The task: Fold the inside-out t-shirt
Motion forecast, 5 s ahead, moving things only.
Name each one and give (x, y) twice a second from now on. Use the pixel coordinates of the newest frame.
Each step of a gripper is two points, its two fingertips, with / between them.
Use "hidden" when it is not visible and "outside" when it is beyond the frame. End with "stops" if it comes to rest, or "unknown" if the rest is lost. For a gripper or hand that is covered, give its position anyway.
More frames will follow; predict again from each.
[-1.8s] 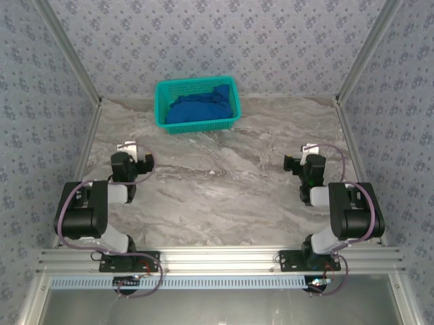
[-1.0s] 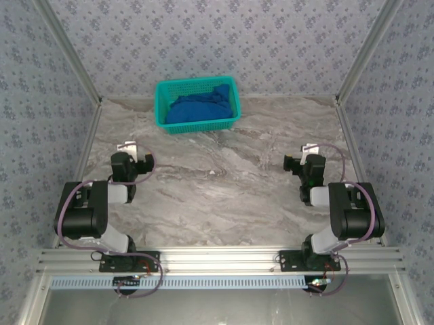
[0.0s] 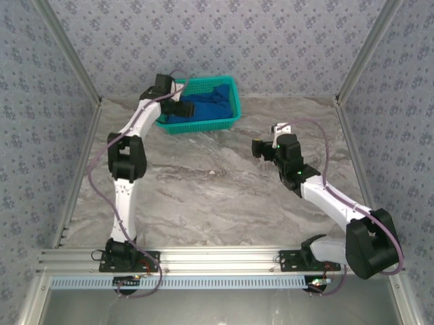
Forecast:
blue t-shirt: (201, 108) (208, 120) (216, 132) (237, 152) (256, 171) (256, 171) (256, 171) (256, 171) (256, 171) (256, 171) (256, 163)
teal plastic basket: (197, 104) (197, 104) (197, 104) (197, 104) (197, 104) (197, 104) (196, 104) (155, 104) (133, 104) (121, 104) (121, 104)
left gripper: (191, 108)/(191, 112) (210, 85)/(210, 89) (228, 62)/(228, 66) (239, 79)/(238, 85) (246, 101)/(244, 109) (243, 110)/(241, 115) (240, 118)/(239, 121) (199, 112)/(199, 114) (223, 137)/(221, 145) (237, 161)/(235, 172) (233, 175)/(233, 187)
right gripper: (254, 141)/(253, 152) (260, 140)/(259, 151) (266, 139)/(265, 150) (272, 142)/(271, 154) (274, 146)/(273, 158) (263, 150)/(262, 162) (252, 154)/(252, 166) (250, 156)/(250, 168) (261, 149)/(261, 159) (266, 165)/(266, 174) (264, 180)/(265, 187)

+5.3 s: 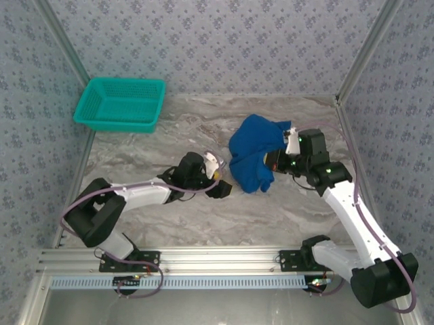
blue t-shirt: (256, 152) (255, 148) (256, 145) (235, 140) (230, 146) (246, 159) (256, 167) stops
left gripper: (224, 177)/(231, 191) (244, 177)/(249, 189) (242, 167)/(245, 173) (202, 117)/(204, 121) (195, 90)/(196, 96) (220, 92)/(218, 101) (237, 115)/(230, 126) (228, 162)/(219, 172) (216, 197)/(209, 208) (222, 219)/(215, 226) (216, 212)/(214, 215)
right gripper: (264, 157)/(264, 160) (261, 145)/(261, 148) (269, 129)/(269, 133) (270, 98)/(269, 102) (267, 100)/(266, 106) (268, 131)/(268, 141) (272, 161)/(273, 173) (279, 183)/(284, 193) (283, 197)/(294, 203) (286, 210)/(300, 216) (285, 208)/(297, 214)

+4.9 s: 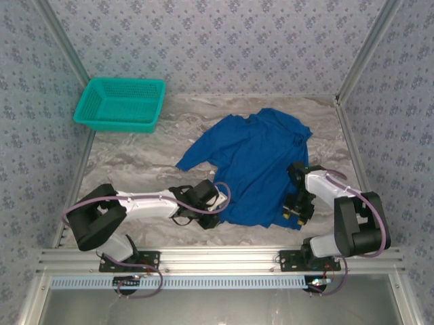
blue t-shirt: (256, 167) (250, 155) (231, 137) (226, 111) (226, 84) (227, 84) (231, 124) (235, 164) stops
left gripper: (218, 219)/(216, 221) (205, 188)/(204, 191) (149, 123)/(150, 127) (139, 84)/(140, 88) (143, 53)/(144, 57) (160, 59)/(159, 64) (197, 123)/(193, 130) (234, 186)/(227, 196) (235, 218)/(232, 228) (239, 222)/(237, 227) (242, 218)/(241, 222)
right gripper: (285, 216)/(300, 223) (283, 175)/(285, 179) (303, 121)/(302, 125) (306, 83)/(304, 87) (303, 50)/(301, 54) (296, 52)/(295, 57) (282, 104)/(282, 113) (268, 157)/(269, 169) (277, 160)/(279, 170) stops

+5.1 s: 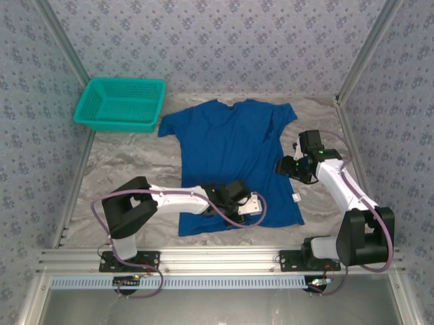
blue t-shirt: (235, 163) (232, 162) (231, 160) (231, 157) (232, 155) (231, 156) (231, 156) (230, 156) (229, 156) (229, 154) (229, 150)
left gripper: (243, 218)/(241, 221) (239, 193)/(237, 196) (234, 170)/(233, 173) (232, 157)/(231, 160) (242, 163)/(241, 166) (244, 159)/(243, 162) (243, 160)/(242, 163) (244, 161)/(243, 164) (243, 159)/(242, 162) (241, 156)/(241, 159) (241, 151)/(241, 154)
right gripper: (276, 162)/(278, 173) (265, 176)/(262, 189) (247, 181)/(241, 193) (232, 170)/(231, 178) (271, 171)/(269, 178) (249, 192)/(246, 199) (243, 180)/(240, 186) (234, 181)/(232, 186) (228, 179)/(226, 184) (230, 168)/(227, 173) (234, 155)/(232, 159)

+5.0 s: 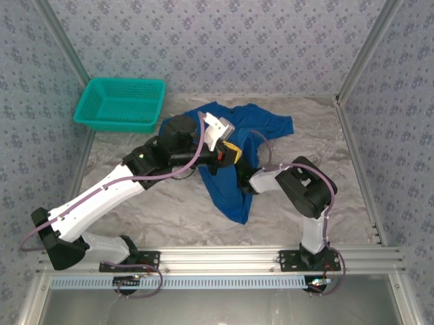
blue t-shirt: (229, 150) (235, 147) (233, 147) (232, 141) (231, 136) (229, 136) (227, 140) (224, 144) (222, 147) (227, 149) (231, 151)
left gripper: (241, 151)/(241, 154) (252, 142)/(251, 145) (267, 153)/(267, 156) (266, 153)/(265, 155) (265, 152)/(264, 155) (263, 148)/(263, 151) (244, 140)/(243, 143) (199, 130)/(199, 133) (167, 123)/(167, 127) (184, 130)/(184, 138) (212, 129)/(212, 141)
right gripper: (235, 154)/(232, 158) (224, 139)/(222, 144) (224, 132)/(222, 137) (226, 126)/(224, 130) (225, 121)/(223, 125) (223, 119)/(221, 124) (226, 123)/(224, 128) (232, 131)/(231, 135) (236, 138)/(236, 141) (232, 136)/(232, 140) (229, 139)/(229, 142)

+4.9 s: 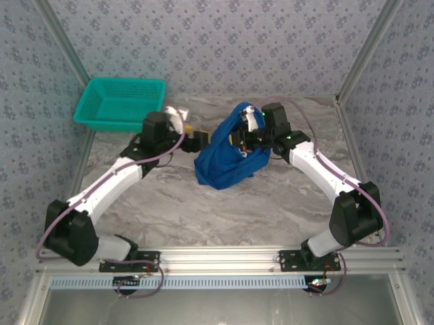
blue t-shirt: (231, 150) (231, 154) (224, 155) (224, 150) (234, 160) (232, 157) (234, 157) (237, 164) (241, 172) (244, 179) (243, 180)
left gripper: (207, 131)/(208, 144) (231, 123)/(229, 132) (214, 105)/(214, 108) (190, 135)/(190, 137) (207, 127)/(208, 137) (215, 130)/(215, 136) (202, 152)/(202, 156) (207, 164)/(207, 169) (218, 172)/(217, 180) (225, 178)/(224, 188) (221, 176)/(220, 185)
right gripper: (229, 137)/(229, 141) (229, 143)/(229, 146) (224, 146)/(225, 150) (243, 114)/(242, 118) (236, 124)/(236, 127) (241, 119)/(241, 123) (250, 117)/(250, 120) (256, 137)/(256, 143) (262, 164)/(262, 171) (259, 182)/(261, 191) (233, 170)/(236, 179)

